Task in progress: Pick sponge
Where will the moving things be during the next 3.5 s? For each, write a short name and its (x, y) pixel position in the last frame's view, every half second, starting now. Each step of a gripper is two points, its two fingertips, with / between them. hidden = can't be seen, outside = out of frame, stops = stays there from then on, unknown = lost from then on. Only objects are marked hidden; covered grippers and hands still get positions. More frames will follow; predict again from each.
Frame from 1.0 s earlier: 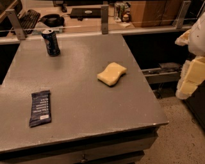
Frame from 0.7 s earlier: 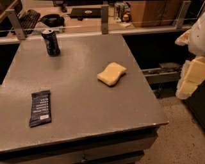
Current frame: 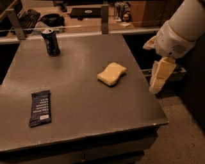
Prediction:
yellow sponge: (112, 74) (112, 74) (112, 74) (112, 74) (110, 71) (106, 67) (100, 64) (97, 61)
robot gripper: (144, 47)/(153, 92) (121, 50)/(134, 88) (109, 51)/(125, 86) (102, 54)/(118, 85) (100, 59)/(112, 81) (98, 60)/(105, 75) (94, 55)/(101, 72) (91, 52)/(97, 70)

